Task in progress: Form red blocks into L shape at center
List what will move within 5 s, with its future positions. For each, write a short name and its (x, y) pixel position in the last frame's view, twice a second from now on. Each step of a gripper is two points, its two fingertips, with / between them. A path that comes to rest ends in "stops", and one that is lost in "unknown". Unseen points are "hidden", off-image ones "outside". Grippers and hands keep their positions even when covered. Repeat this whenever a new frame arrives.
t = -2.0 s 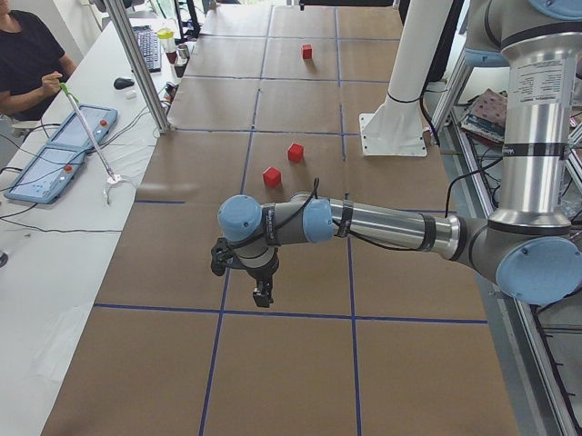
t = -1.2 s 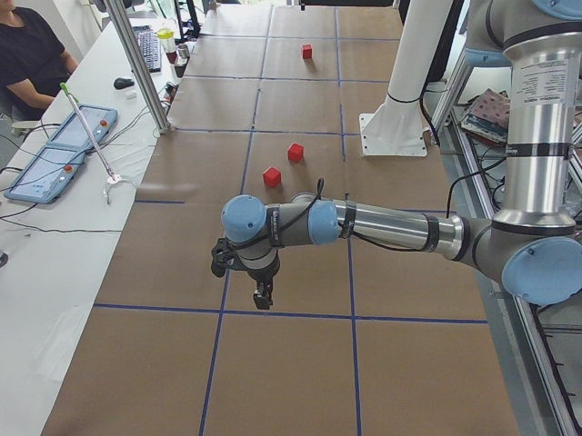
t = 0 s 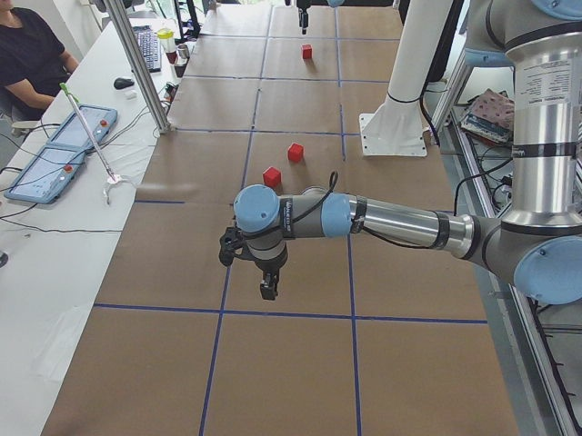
red cube: (306, 52) (306, 52) (306, 52) (306, 52) (306, 52) (306, 52) (306, 73) (305, 90) (302, 105) (299, 120) (301, 124)
robot's right gripper: (305, 37)/(303, 30) (310, 48)/(306, 41) (311, 52)/(307, 44) (311, 55)/(308, 46) (310, 58)/(307, 50) (310, 59)/(307, 54) (308, 76)/(305, 72) (312, 100)/(310, 95) (306, 117)/(305, 112) (300, 128)/(301, 121) (303, 133)/(304, 127)

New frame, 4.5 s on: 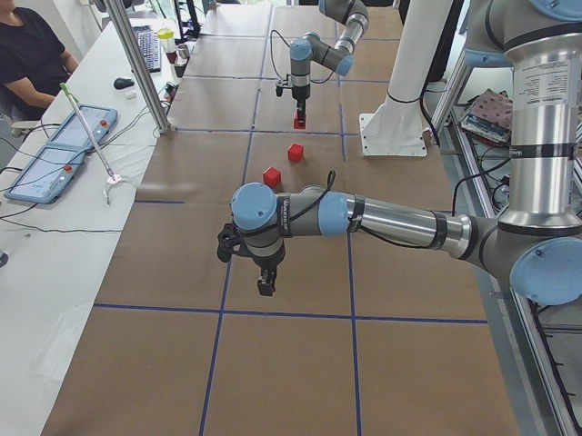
robot's left gripper: (272, 289)/(278, 257) (271, 287)/(278, 255) (271, 286)/(278, 255) (271, 286)/(278, 254) (267, 274)/(273, 243) (263, 236)/(269, 208) (268, 193)/(276, 169) (280, 167)/(289, 147) (295, 155)/(303, 139) (298, 153)/(307, 139) (295, 156)/(303, 142)
robot's right gripper: (300, 128)/(301, 122) (303, 134)/(304, 127) (305, 136)/(305, 128) (304, 137)/(305, 126) (298, 129)/(299, 118) (294, 101)/(297, 92) (290, 79)/(293, 71) (290, 72)/(292, 63) stops

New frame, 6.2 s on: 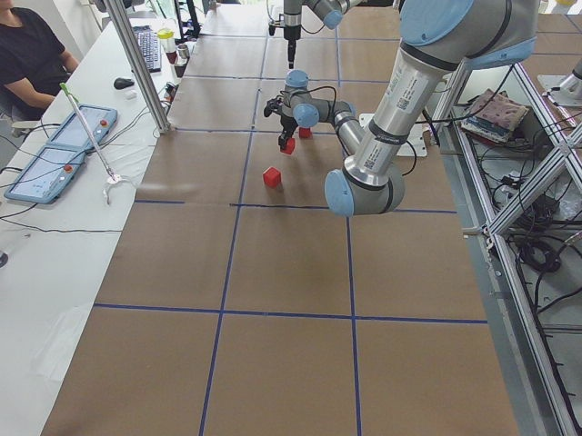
red cube: (287, 145) (280, 128) (283, 128) (287, 127) (290, 128) (292, 129) (295, 130) stops
robot's left gripper: (284, 150)/(288, 142) (277, 133)/(280, 125) (283, 131)/(283, 123) (286, 132)/(286, 125) (287, 132)/(287, 124) (290, 133)/(290, 125) (292, 134)/(292, 126) (294, 134)/(294, 126) (296, 134)/(296, 126) (296, 133)/(297, 121) (293, 128)/(293, 114)

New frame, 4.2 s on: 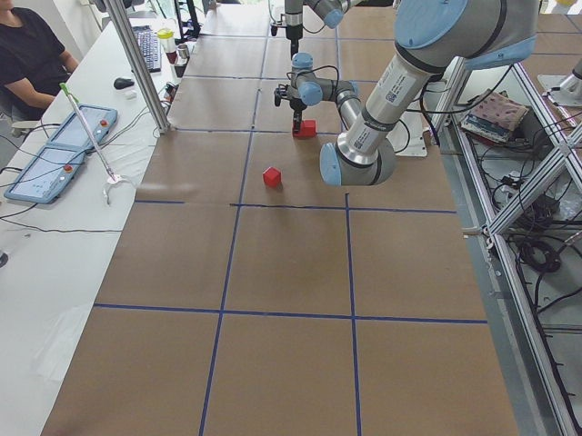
red cube: (272, 177) (272, 177) (272, 177) (272, 177) (272, 177) (272, 177) (272, 177) (272, 177) (273, 162) (279, 148) (297, 140)
robot's left gripper: (296, 133)/(297, 125) (296, 131)/(297, 117) (287, 133)/(289, 119) (265, 155)/(274, 142) (260, 172)/(272, 158) (261, 177)/(273, 163) (264, 180)/(275, 166) (269, 182)/(279, 168) (271, 172)/(278, 164) (278, 152)/(278, 142) (304, 142)/(295, 135)

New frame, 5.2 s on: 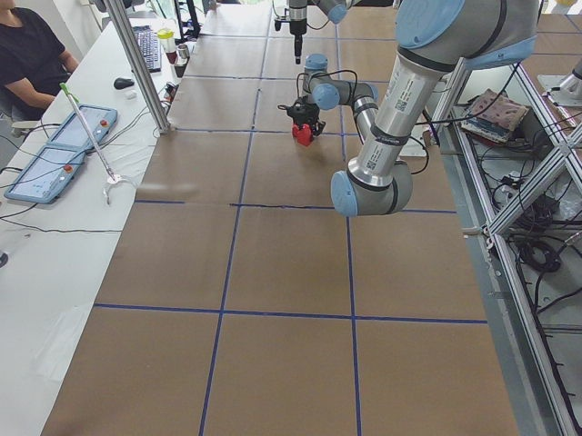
robot's left gripper: (311, 141)/(300, 135) (312, 140)/(300, 137) (310, 137)/(297, 136) (306, 135)/(294, 134) (305, 135)/(293, 133) (304, 136)/(292, 134) (303, 137)/(291, 135) (303, 137)/(290, 135) (307, 133)/(287, 130) (304, 124)/(284, 119) (308, 124)/(290, 114)
robot's right gripper: (299, 66)/(300, 59) (299, 66)/(300, 58) (299, 66)/(300, 58) (299, 66)/(300, 58) (299, 66)/(300, 58) (299, 66)/(300, 58) (299, 66)/(300, 58) (299, 66)/(300, 58) (299, 66)/(300, 58) (299, 65)/(300, 58) (292, 55)/(295, 47)

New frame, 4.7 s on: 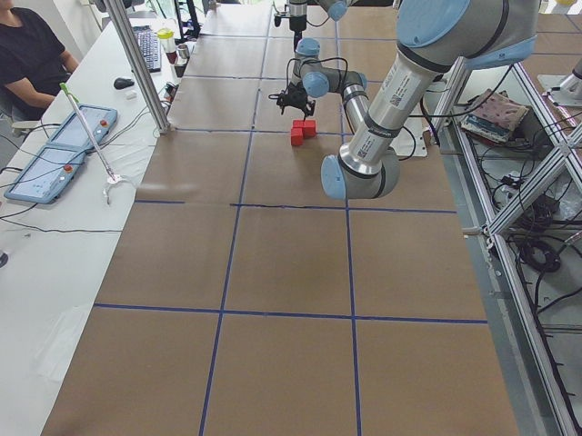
robot's left gripper: (304, 122)/(284, 115) (310, 127)/(294, 114) (302, 142)/(294, 125) (283, 182)/(284, 163) (264, 236)/(274, 213) (260, 300)/(270, 270) (266, 306)/(275, 274) (265, 305)/(274, 273) (277, 299)/(283, 267) (285, 305)/(289, 272) (285, 306)/(287, 273)
robot's right gripper: (298, 63)/(299, 55) (290, 49)/(293, 42) (288, 33)/(293, 27) (289, 19)/(292, 12) (297, 8)/(298, 2) (303, 7)/(303, 0) (303, 10)/(302, 3) stops

